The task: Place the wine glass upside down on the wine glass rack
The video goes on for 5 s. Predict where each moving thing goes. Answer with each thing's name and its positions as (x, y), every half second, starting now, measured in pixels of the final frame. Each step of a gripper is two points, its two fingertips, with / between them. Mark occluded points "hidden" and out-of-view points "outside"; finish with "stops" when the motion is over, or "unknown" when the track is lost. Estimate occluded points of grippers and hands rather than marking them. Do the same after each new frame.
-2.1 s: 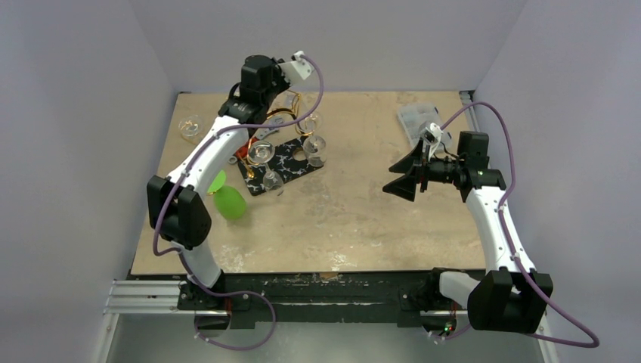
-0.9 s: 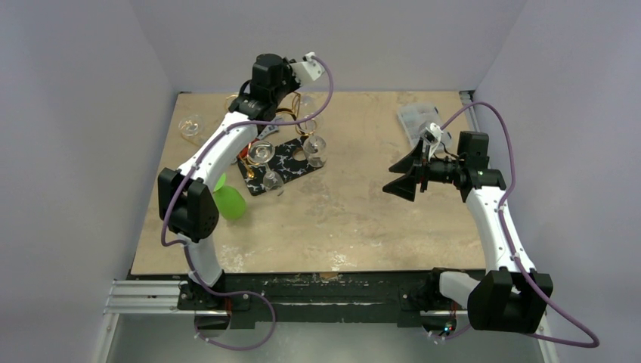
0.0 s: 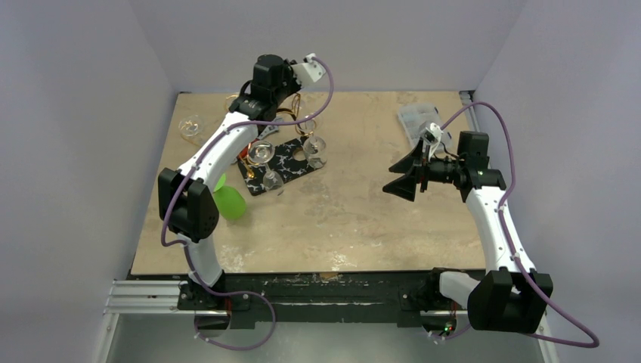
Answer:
robot's left gripper: (284, 74)/(285, 75) (285, 72)/(288, 77) (284, 69)/(290, 77) (285, 66)/(295, 78) (286, 64)/(303, 81) (289, 70)/(311, 91) (291, 68)/(317, 89) (290, 66)/(318, 86) (284, 64)/(313, 83) (267, 90)/(297, 108) (237, 123)/(269, 140)
robot's right gripper: (383, 187)/(388, 171) (383, 187)/(388, 171) (383, 187)/(388, 171) (383, 188)/(388, 170) (383, 187)/(388, 170) (384, 187)/(389, 169) (384, 186)/(389, 169) (384, 186)/(389, 168) (384, 187)/(389, 168) (385, 186)/(391, 167) (391, 182)/(399, 164)

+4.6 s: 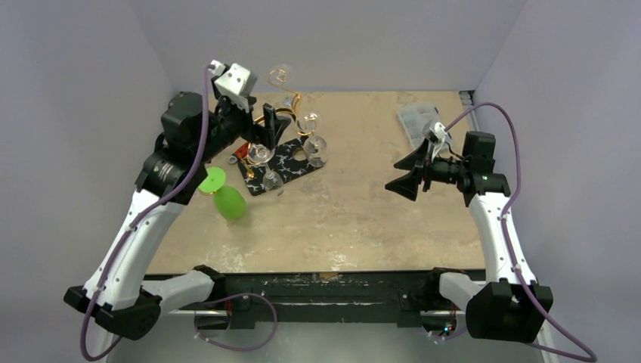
robot's left gripper: (258, 100)/(289, 118) (230, 130)/(263, 145) (216, 142)/(251, 155) (212, 147)/(247, 157) (201, 150)/(236, 154) (190, 157)/(225, 156) (185, 159)/(221, 157) stops
robot's right gripper: (386, 185)/(393, 167) (393, 181)/(402, 164) (394, 181)/(403, 163) (394, 181)/(404, 164) (395, 181)/(405, 164) (396, 180)/(408, 162) (397, 178)/(410, 161) (398, 177)/(411, 160) (399, 177)/(412, 159) (400, 176)/(414, 158) (401, 173)/(417, 157)

